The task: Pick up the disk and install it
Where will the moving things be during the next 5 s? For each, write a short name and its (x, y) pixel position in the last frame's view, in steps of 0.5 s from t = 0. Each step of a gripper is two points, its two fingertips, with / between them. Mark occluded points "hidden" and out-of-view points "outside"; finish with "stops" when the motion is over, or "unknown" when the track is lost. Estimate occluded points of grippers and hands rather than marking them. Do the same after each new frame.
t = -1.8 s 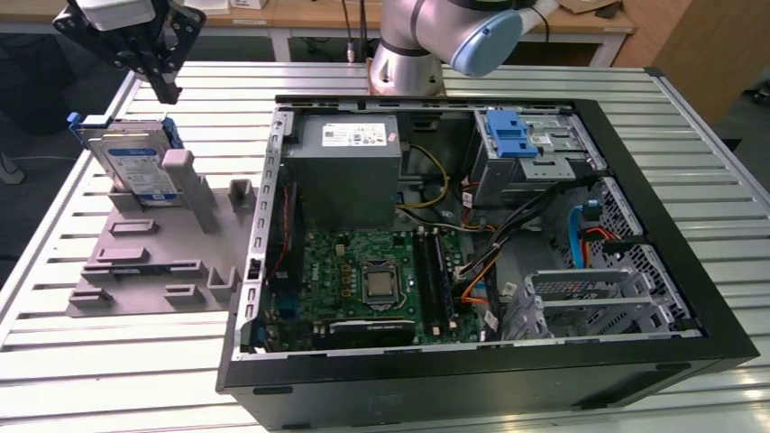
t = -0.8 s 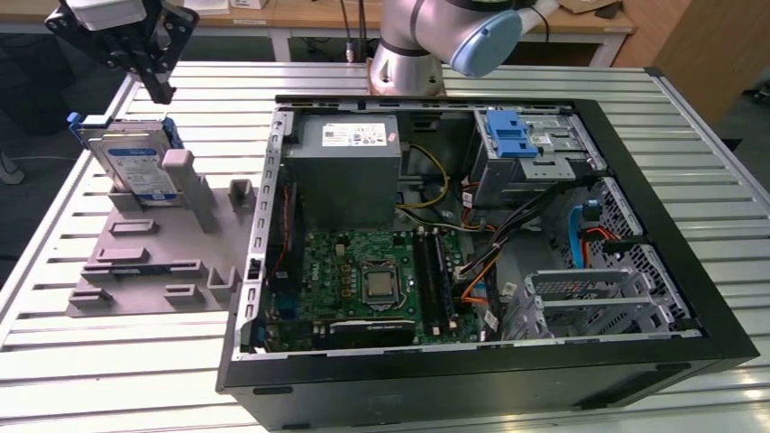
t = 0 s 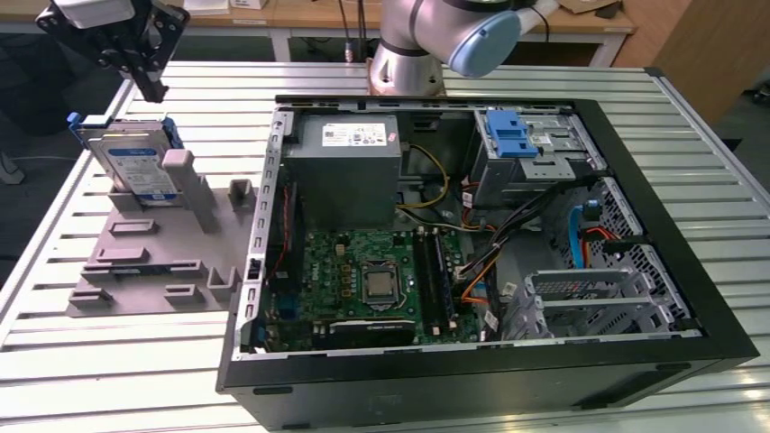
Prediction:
gripper: (161, 98)/(160, 97) (157, 97)/(156, 97) (156, 97)/(156, 97) (153, 97)/(152, 97) (144, 97)/(144, 97) (137, 95)/(136, 95) (124, 92)/(123, 92) (109, 89)/(108, 89) (93, 88)/(93, 88) (86, 87)/(85, 87) (85, 87)/(85, 87)

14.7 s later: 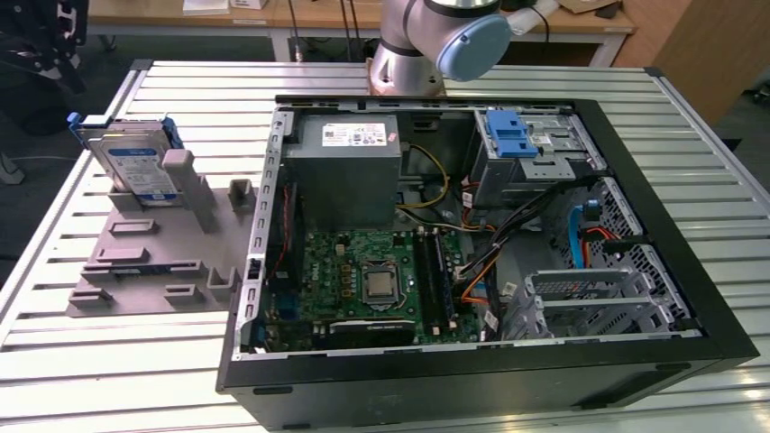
gripper: (78, 90)/(78, 91) (79, 92)/(79, 92) (80, 93)/(79, 94) (80, 94)/(79, 94) (81, 93)/(78, 96) (88, 90)/(75, 104) (93, 91)/(76, 112) (94, 97)/(80, 118) (97, 103)/(83, 123) stops

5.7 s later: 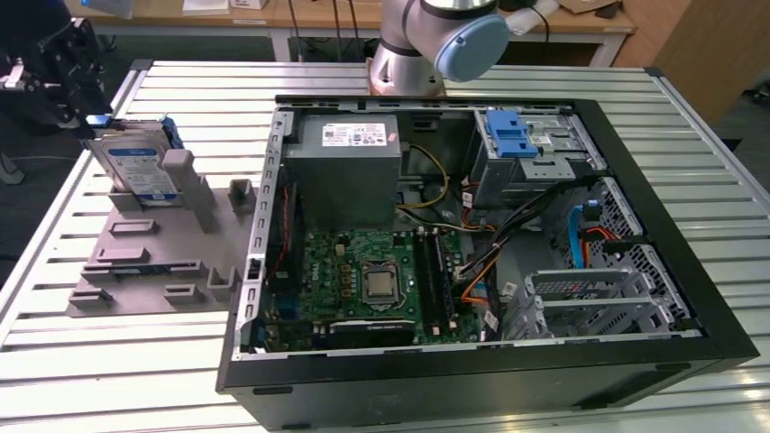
gripper: (105, 113)/(89, 137) (107, 119)/(92, 143) (110, 125)/(95, 149) (110, 126)/(95, 150) (110, 129)/(97, 148) (111, 131)/(99, 150) stops

